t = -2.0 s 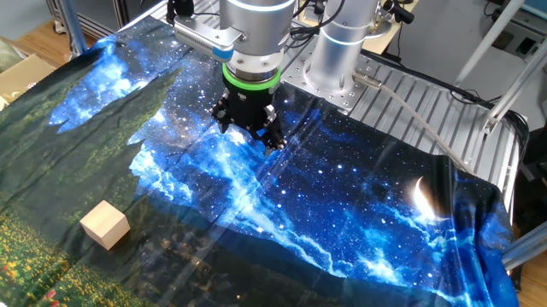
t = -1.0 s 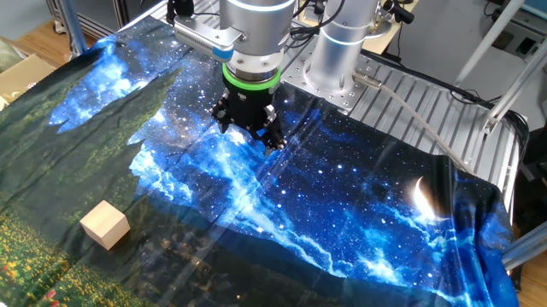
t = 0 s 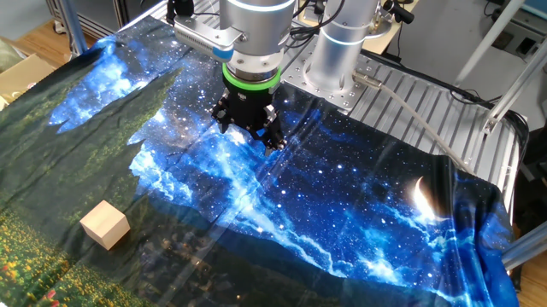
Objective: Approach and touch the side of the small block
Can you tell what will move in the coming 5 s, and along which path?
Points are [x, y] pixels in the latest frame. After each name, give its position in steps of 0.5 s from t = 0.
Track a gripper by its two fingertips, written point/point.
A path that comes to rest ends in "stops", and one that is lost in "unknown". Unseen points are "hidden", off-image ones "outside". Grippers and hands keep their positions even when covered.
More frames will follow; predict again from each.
gripper: [267, 154]/[226, 132] [266, 154]/[227, 132] [255, 153]/[237, 140] [247, 147]/[245, 146] [246, 147]/[246, 147] [246, 148]/[246, 148] [246, 147]/[246, 147] [235, 160]/[235, 160] [213, 184]/[213, 184] [193, 200]/[193, 200] [177, 208]/[177, 208]

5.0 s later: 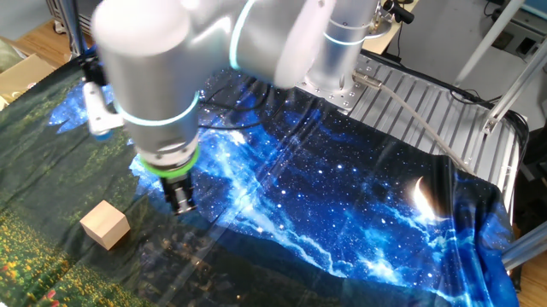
gripper: [180, 207]/[180, 207] [166, 209]/[166, 209] [159, 209]/[159, 209] [148, 209]/[148, 209] [133, 211]/[133, 211] [113, 210]/[113, 210] [93, 208]/[93, 208] stops

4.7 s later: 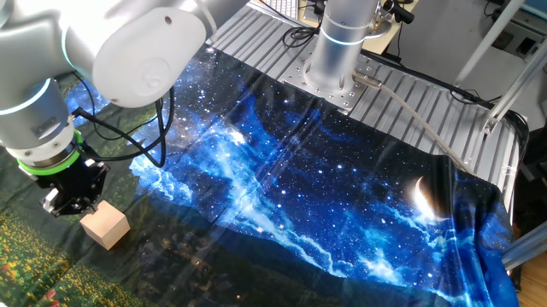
gripper: [93, 210]/[93, 210] [93, 209]/[93, 209] [93, 210]/[93, 210] [92, 210]/[92, 210] [93, 208]/[93, 208] [101, 201]/[101, 201] [109, 197]/[109, 197] [112, 195]/[112, 195] [118, 195]/[118, 195] [122, 196]/[122, 196] [122, 201]/[122, 201]

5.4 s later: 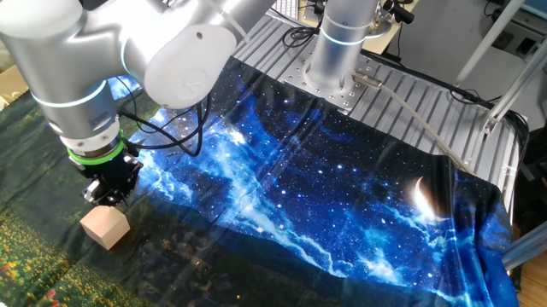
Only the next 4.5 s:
gripper: [124, 205]/[124, 205] [123, 207]/[123, 207] [116, 212]/[116, 212] [117, 213]/[117, 213] [121, 208]/[121, 208] [122, 202]/[122, 202] [121, 192]/[121, 192] stops

